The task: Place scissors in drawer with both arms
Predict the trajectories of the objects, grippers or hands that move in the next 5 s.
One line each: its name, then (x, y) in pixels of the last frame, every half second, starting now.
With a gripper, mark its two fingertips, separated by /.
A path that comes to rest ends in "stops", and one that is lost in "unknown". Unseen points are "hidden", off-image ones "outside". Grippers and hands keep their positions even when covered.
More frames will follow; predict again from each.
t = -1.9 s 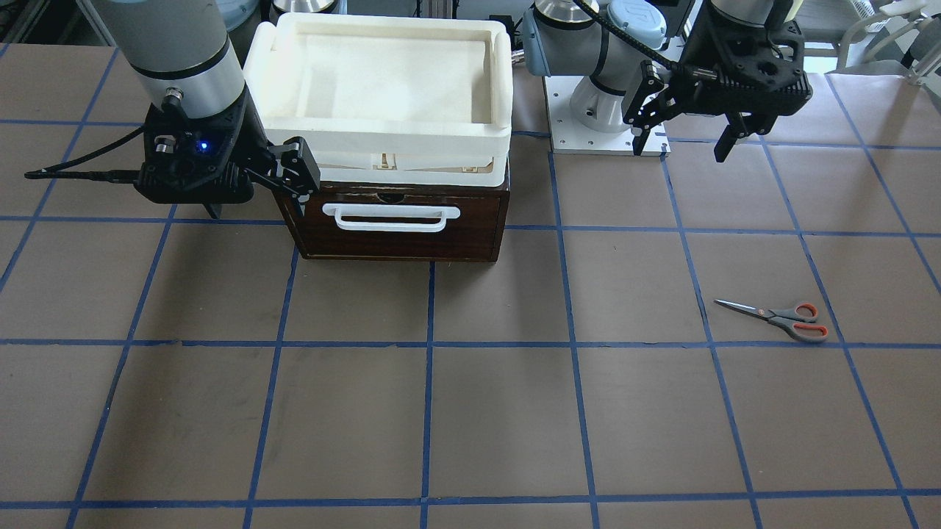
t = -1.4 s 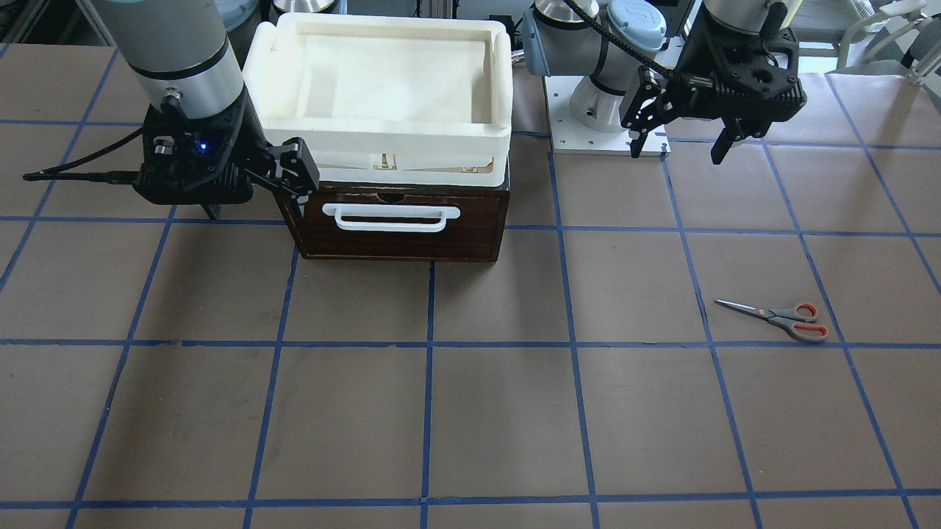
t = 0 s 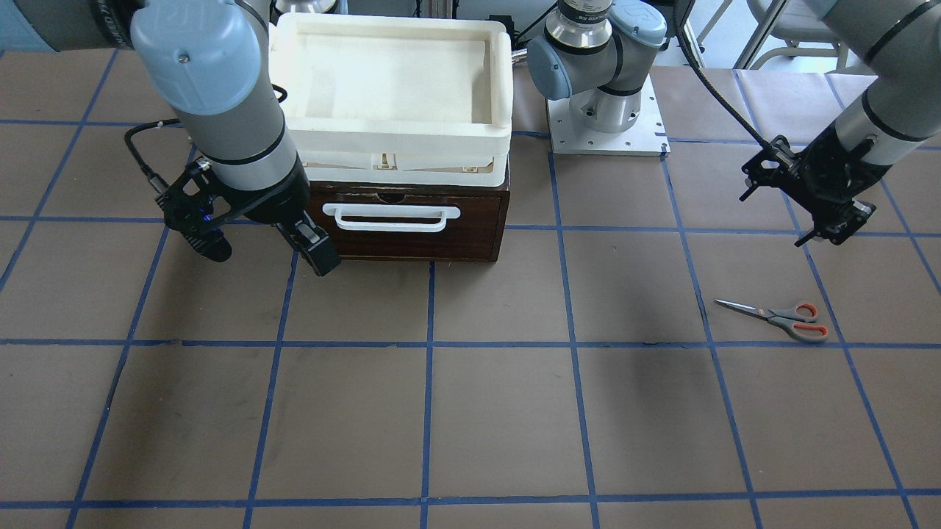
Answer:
robot's left gripper: (793, 239)/(742, 199) (801, 292)/(776, 240) (805, 325)/(794, 274) (798, 329)/(792, 282) (789, 327)/(781, 283) (783, 332)/(776, 288) (780, 337)/(772, 293) (777, 338)/(771, 297) (771, 331)/(768, 311) (776, 331)/(773, 313) (779, 332)/(776, 314)
robot's right gripper: (321, 269)/(280, 223) (363, 289)/(339, 235) (384, 298)/(371, 241) (396, 292)/(387, 236) (397, 277)/(388, 221) stops

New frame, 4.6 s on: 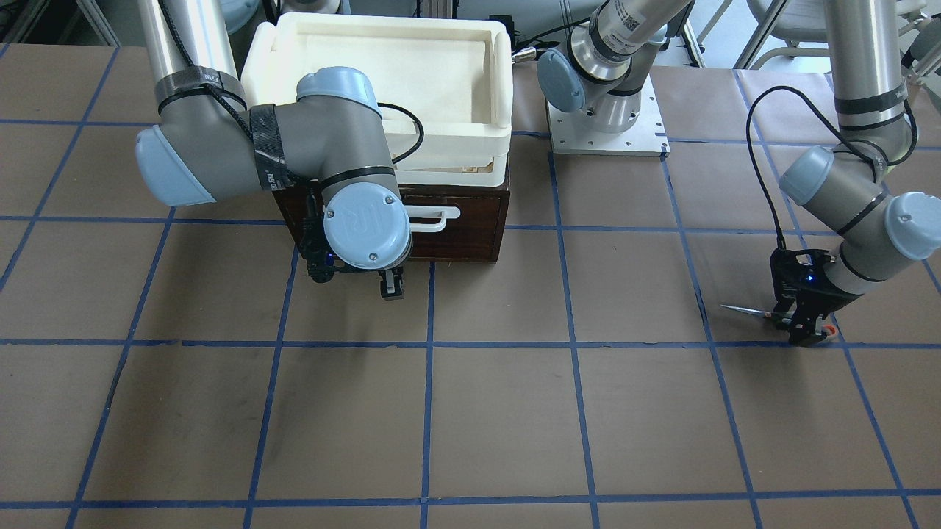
orange-handled scissors: (785, 319) (785, 321) (785, 323) (785, 324) (786, 324) (787, 325) (791, 324) (795, 324) (784, 317) (721, 289) (669, 272)
wooden drawer with white handle: (394, 197) (394, 198) (394, 200) (392, 204) (392, 210) (391, 216) (389, 225) (388, 234) (386, 242) (385, 247) (384, 253)
robot's left gripper: (777, 331)/(774, 313) (779, 332)/(776, 314) (777, 344)/(773, 311) (785, 346)/(778, 308) (781, 342)/(776, 314) (777, 337)/(774, 318) (779, 335)/(776, 321) (793, 342)/(789, 327) (785, 330)/(777, 311) (716, 301)/(707, 280) (628, 266)/(621, 245)
robot's right gripper: (394, 274)/(388, 220) (394, 276)/(388, 221) (395, 281)/(389, 226) (395, 295)/(387, 240) (397, 306)/(387, 251) (398, 320)/(388, 265) (400, 333)/(389, 277) (391, 349)/(378, 292) (389, 365)/(375, 307) (389, 371)/(373, 314) (391, 384)/(374, 326)

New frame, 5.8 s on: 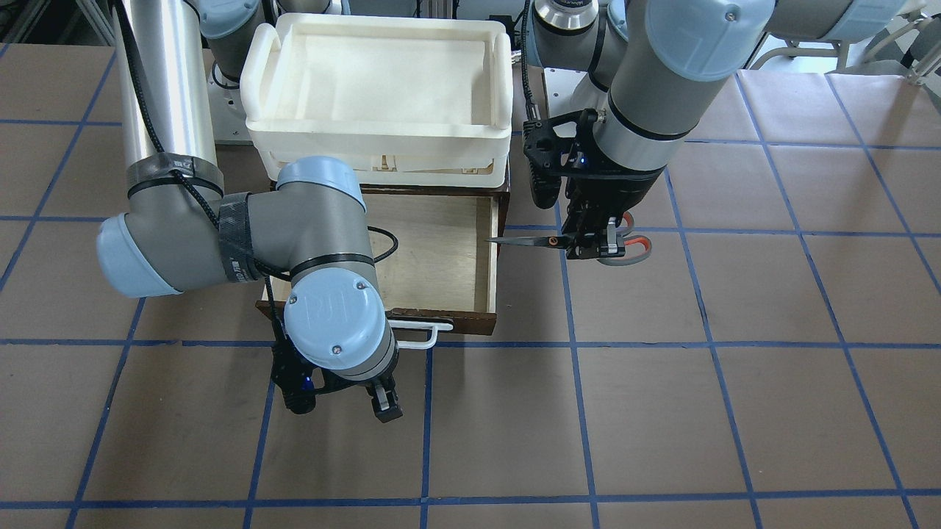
orange-handled scissors: (582, 244) (569, 241) (542, 240) (488, 241) (434, 242) (409, 238) (407, 234) (407, 234) (406, 246) (404, 257) (404, 257)
robot's left gripper: (572, 255)/(568, 235) (570, 256)/(565, 236) (532, 248)/(528, 228) (470, 250)/(468, 231) (417, 262)/(416, 243) (402, 247)/(401, 228) (400, 244)/(400, 226) (400, 244)/(399, 226) (398, 244)/(397, 226) (396, 254)/(395, 209) (397, 254)/(395, 200)
robot's right gripper: (388, 395)/(370, 337) (389, 389)/(367, 331) (362, 380)/(333, 323) (259, 342)/(192, 311) (208, 286)/(122, 276) (240, 274)/(158, 271) (245, 269)/(165, 266) (244, 265)/(164, 262) stops

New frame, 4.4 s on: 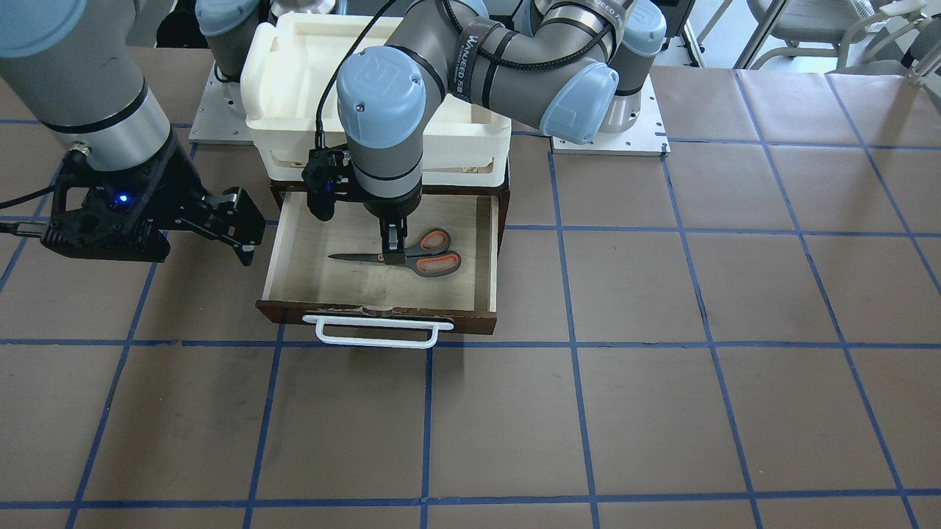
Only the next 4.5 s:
robot's left gripper: (396, 251)/(395, 213) (396, 253)/(394, 198) (465, 280)/(443, 222) (638, 260)/(570, 213) (731, 217)/(646, 203) (689, 196)/(613, 189) (686, 188)/(612, 185) stops
robot's right gripper: (247, 261)/(168, 257) (247, 260)/(169, 256) (249, 260)/(170, 256) (250, 259)/(171, 255) (251, 252)/(172, 249) (253, 250)/(176, 246) (252, 247)/(175, 243) (242, 219)/(163, 214) (248, 216)/(169, 211) (250, 215)/(171, 211)

